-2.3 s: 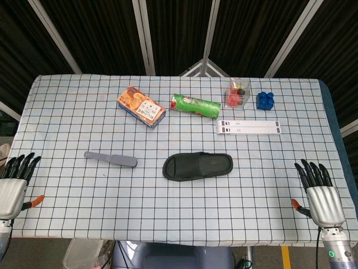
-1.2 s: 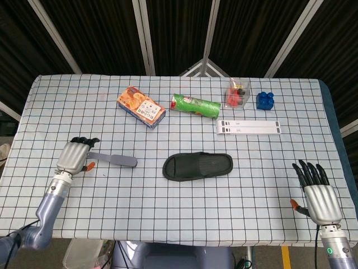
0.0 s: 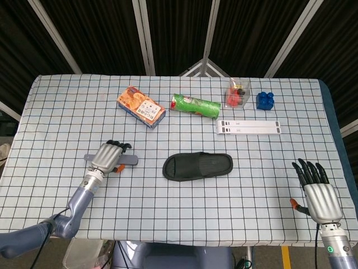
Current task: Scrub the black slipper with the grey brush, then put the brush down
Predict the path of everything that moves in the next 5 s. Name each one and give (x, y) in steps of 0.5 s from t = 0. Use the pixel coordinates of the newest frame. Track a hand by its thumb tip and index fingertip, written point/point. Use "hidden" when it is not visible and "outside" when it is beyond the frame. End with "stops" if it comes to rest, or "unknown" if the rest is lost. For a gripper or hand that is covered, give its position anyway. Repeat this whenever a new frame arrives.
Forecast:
grey brush: (111, 159) (112, 160) (111, 160) (110, 160) (109, 160) (114, 159) (127, 154) (140, 152) (151, 155) (158, 156) (166, 157)
left robot hand: (124, 165)/(131, 147) (127, 165)/(133, 150) (127, 164)/(131, 152) (126, 165)/(129, 153) (125, 164)/(128, 153) (130, 163)/(133, 152) (142, 159)/(145, 147) (156, 156)/(159, 145) (167, 160)/(171, 149) (173, 161)/(177, 150) (182, 162)/(186, 150)
right robot hand: (291, 199)/(293, 163) (291, 199)/(293, 163) (291, 199)/(293, 163) (292, 199)/(294, 163) (291, 199)/(293, 163) (287, 199)/(288, 163) (259, 197)/(252, 169) (222, 202)/(205, 184) (201, 203)/(183, 187) (201, 199)/(183, 183) (201, 197)/(183, 181)

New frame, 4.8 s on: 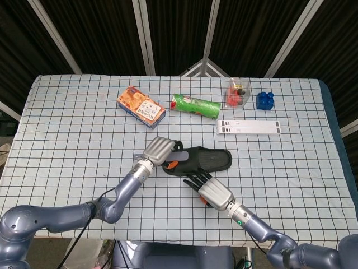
grey brush: (162, 156) (171, 158) (172, 158) (158, 160) (168, 157) (173, 160) (163, 163) (161, 164) (144, 167) (109, 176) (97, 179)
left robot hand: (177, 162)/(181, 150) (188, 162)/(190, 151) (189, 161)/(188, 156) (174, 163)/(173, 157) (185, 159)/(183, 155) (192, 160)/(186, 159) (182, 162)/(176, 161) (180, 163)/(174, 162) (164, 166)/(158, 165) (130, 177)/(125, 175) (117, 186)/(120, 173)
right robot hand: (201, 197)/(183, 180) (201, 198)/(183, 182) (200, 198)/(182, 183) (198, 200)/(181, 185) (199, 200)/(181, 184) (199, 200)/(182, 184) (199, 201)/(181, 185) (199, 202)/(181, 185) (217, 196)/(200, 172) (254, 185)/(243, 161) (266, 186)/(259, 160)

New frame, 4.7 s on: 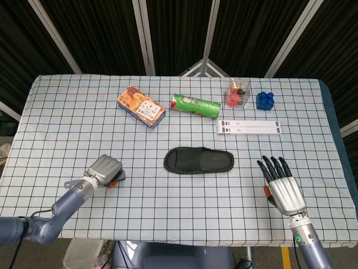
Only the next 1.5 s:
left robot hand: (117, 182)/(112, 180) (116, 189)/(124, 169) (117, 193)/(137, 165) (76, 190)/(81, 150)
right robot hand: (265, 186)/(257, 161) (267, 185)/(260, 160) (269, 185)/(263, 159) (289, 189)/(286, 162)

